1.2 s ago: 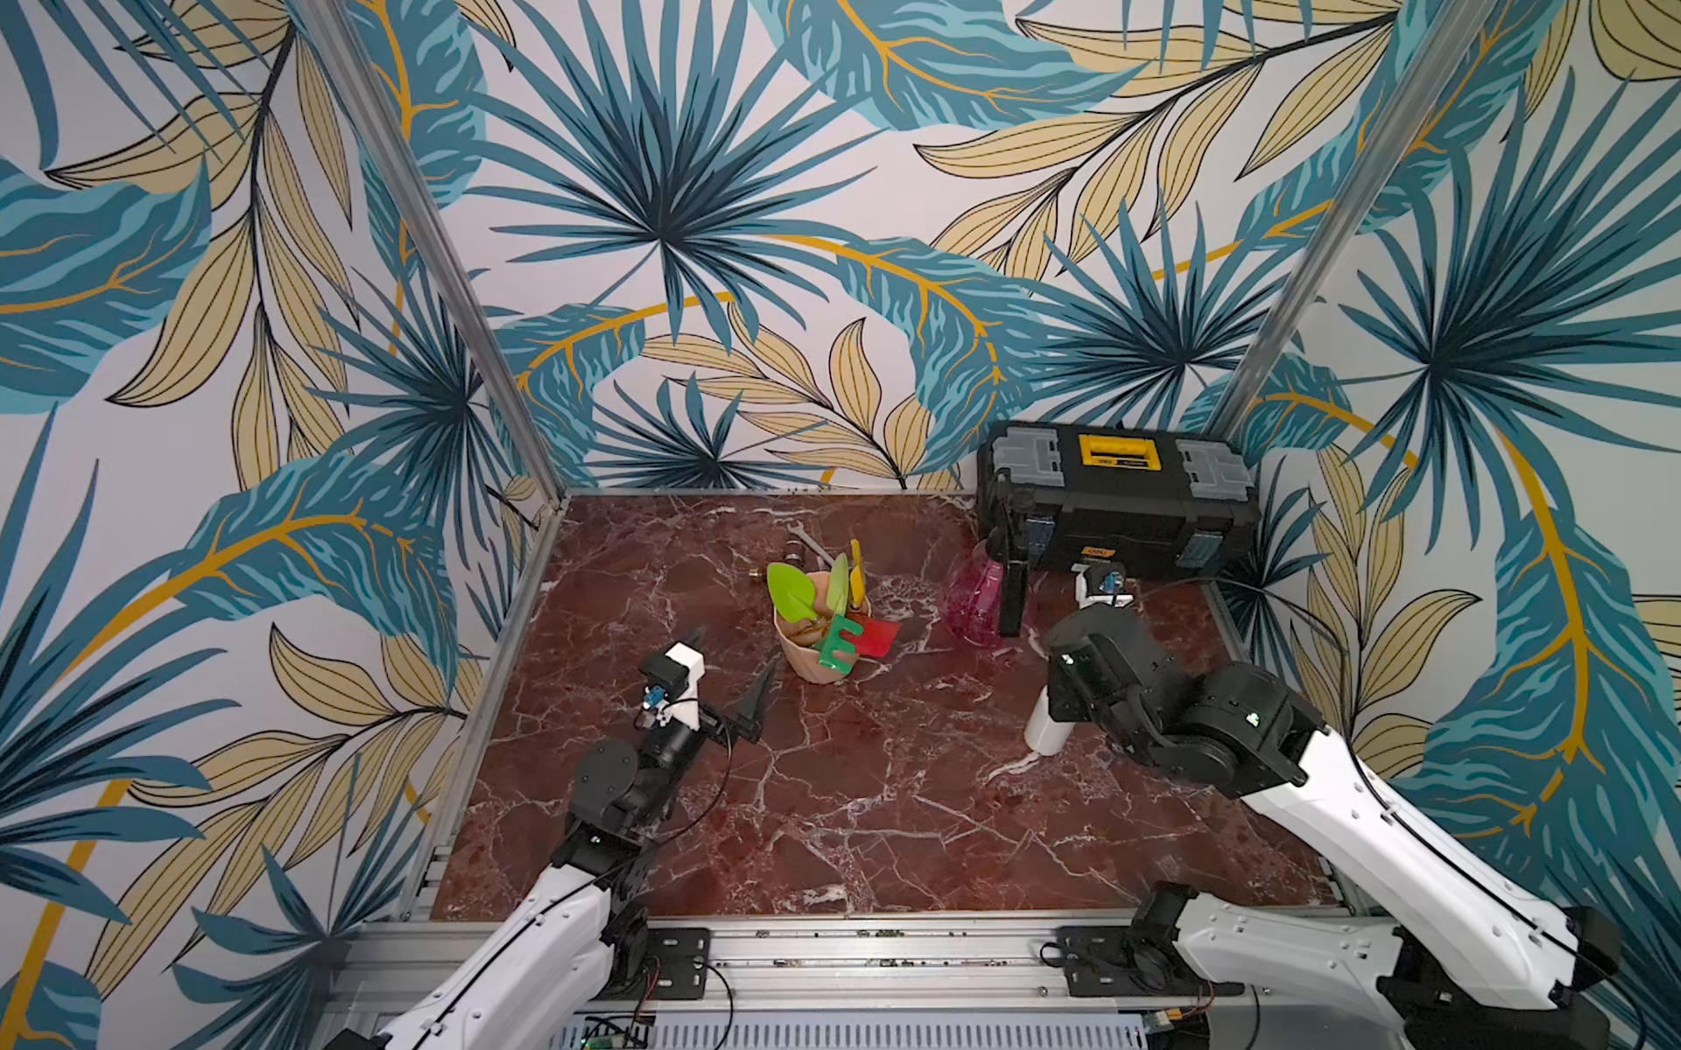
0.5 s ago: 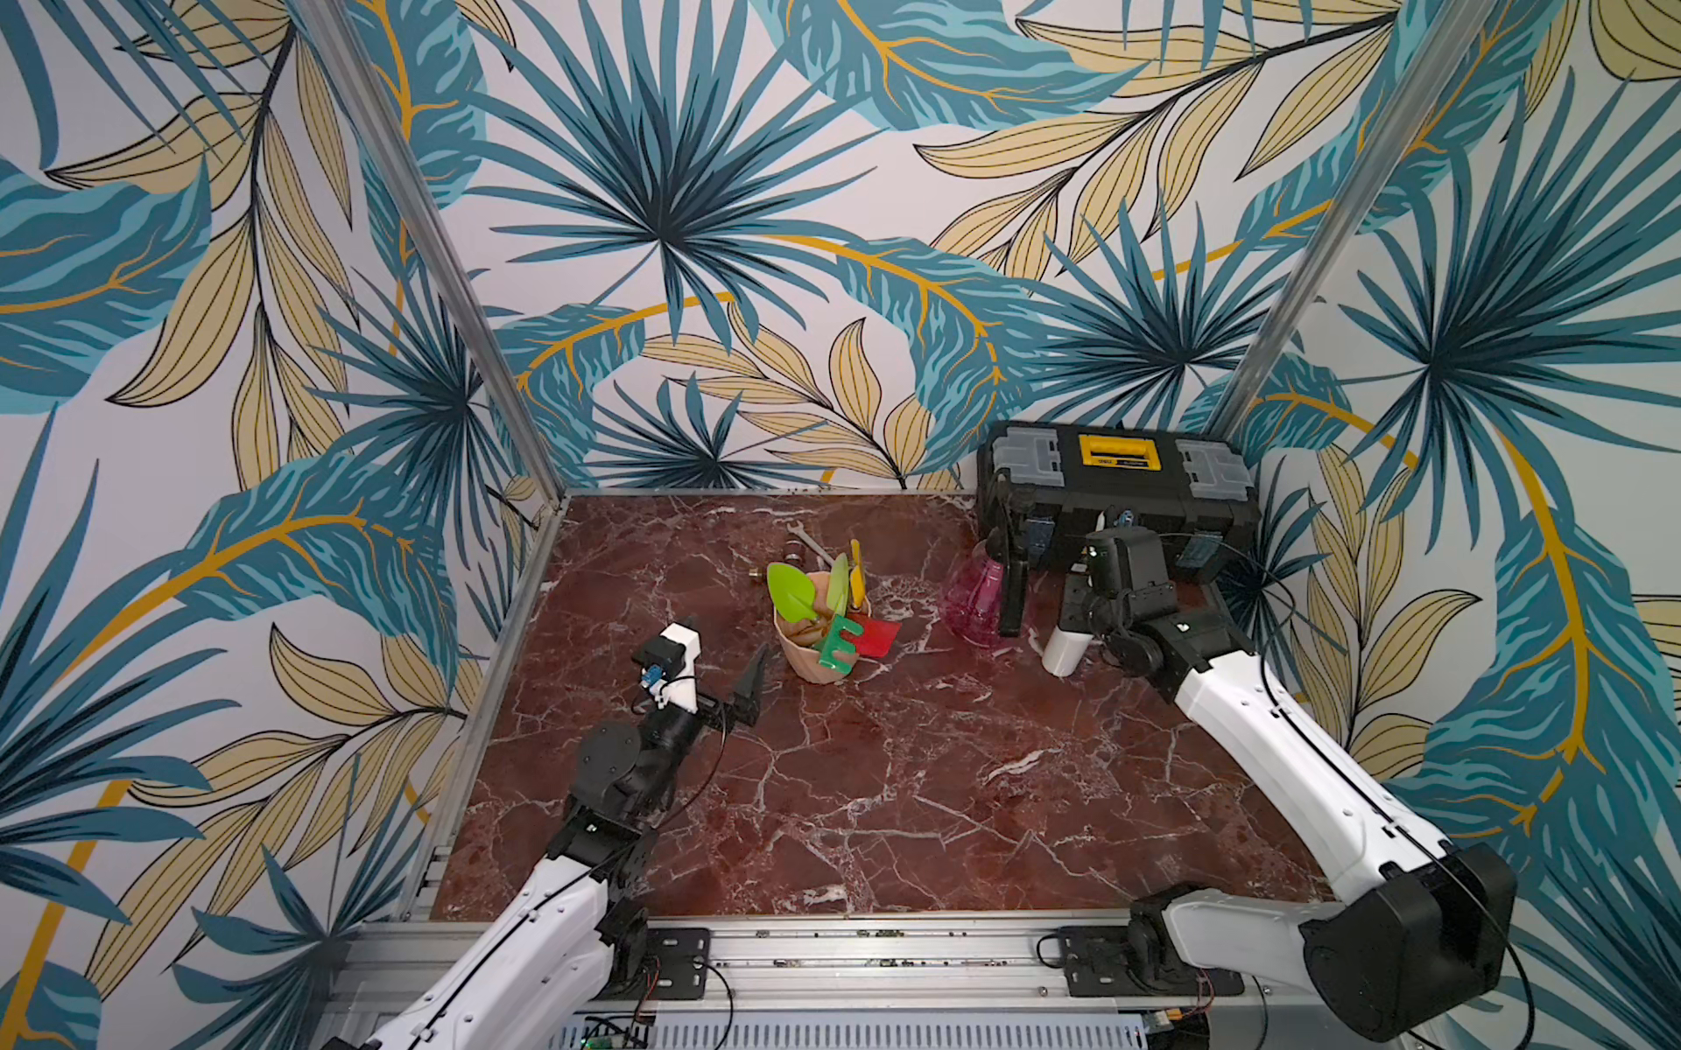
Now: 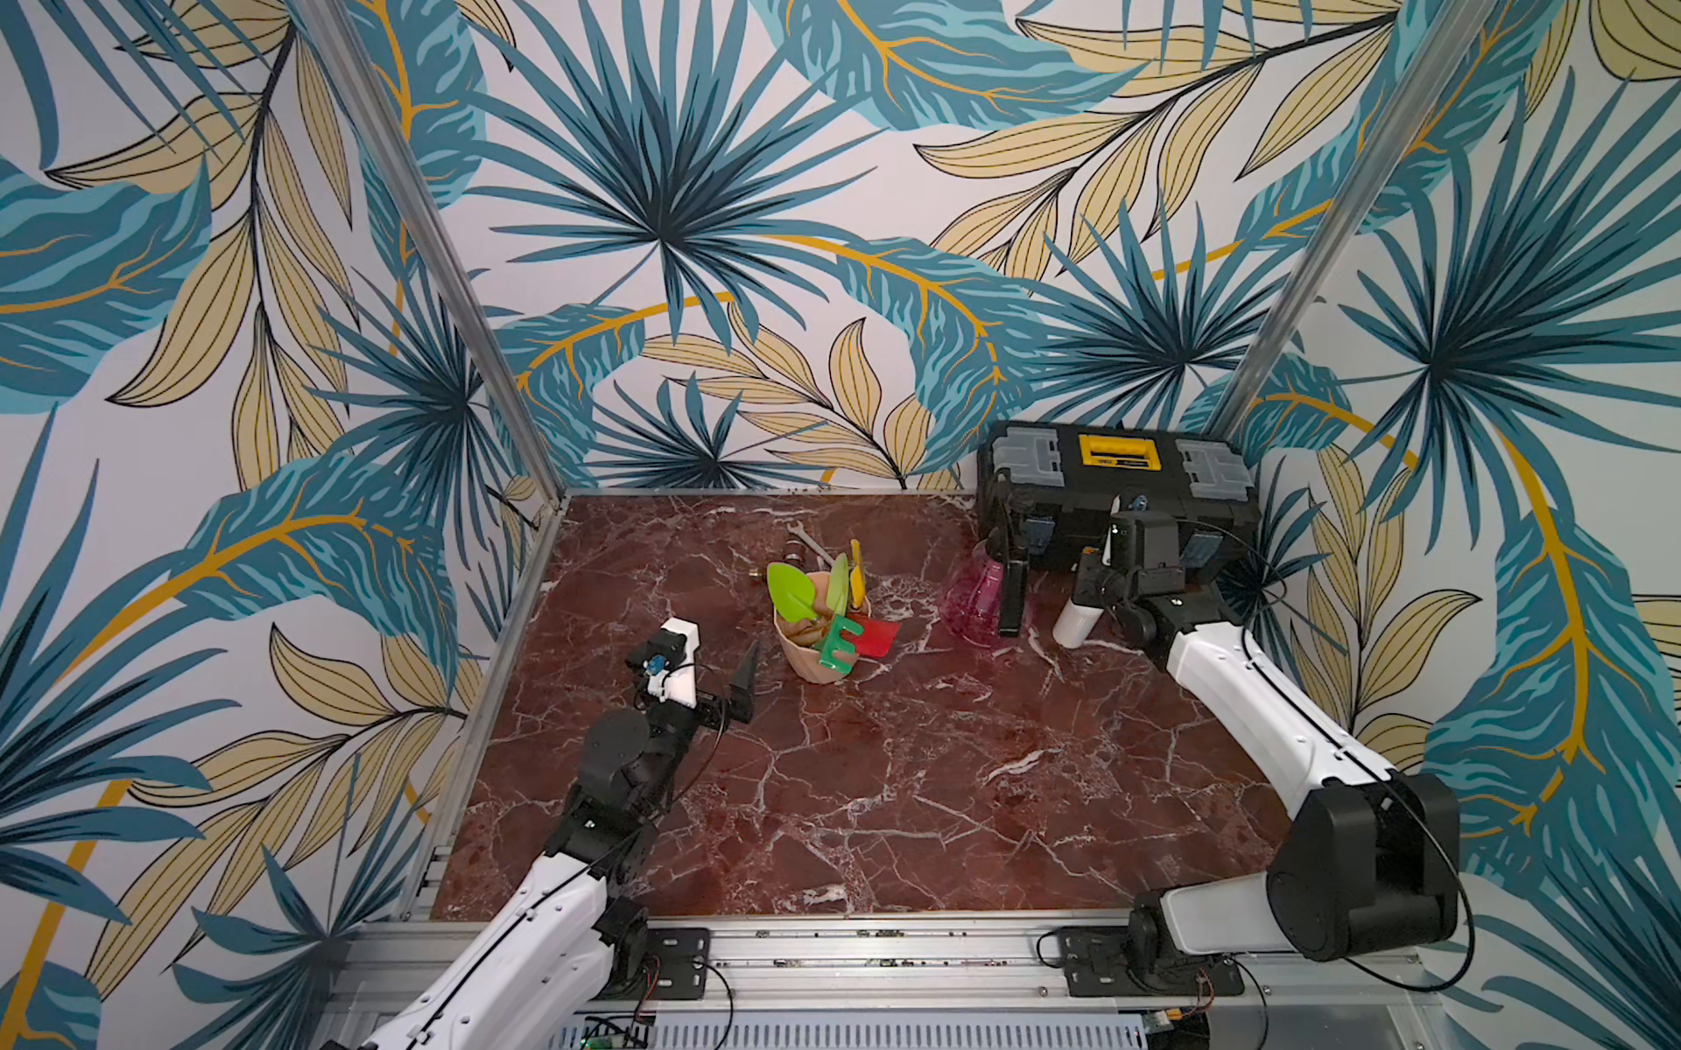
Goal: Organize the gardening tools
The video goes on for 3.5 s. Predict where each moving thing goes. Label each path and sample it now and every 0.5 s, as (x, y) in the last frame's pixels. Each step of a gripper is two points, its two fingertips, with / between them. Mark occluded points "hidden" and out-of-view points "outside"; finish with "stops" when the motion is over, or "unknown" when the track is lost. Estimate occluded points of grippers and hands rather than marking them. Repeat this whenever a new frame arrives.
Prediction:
robot's left gripper: (685, 624)/(755, 645) (683, 627)/(753, 646) (684, 629)/(754, 648) (678, 625)/(749, 642) (648, 627)/(720, 638) (631, 627)/(701, 634) (656, 632)/(719, 643) (643, 624)/(708, 630)
robot's right gripper: (1096, 565)/(1107, 566) (1092, 570)/(1102, 571) (1075, 564)/(1114, 570) (1073, 554)/(1140, 566) (1070, 613)/(1135, 622) (1060, 629)/(1125, 628) (1084, 610)/(1150, 613) (1090, 627)/(1157, 631)

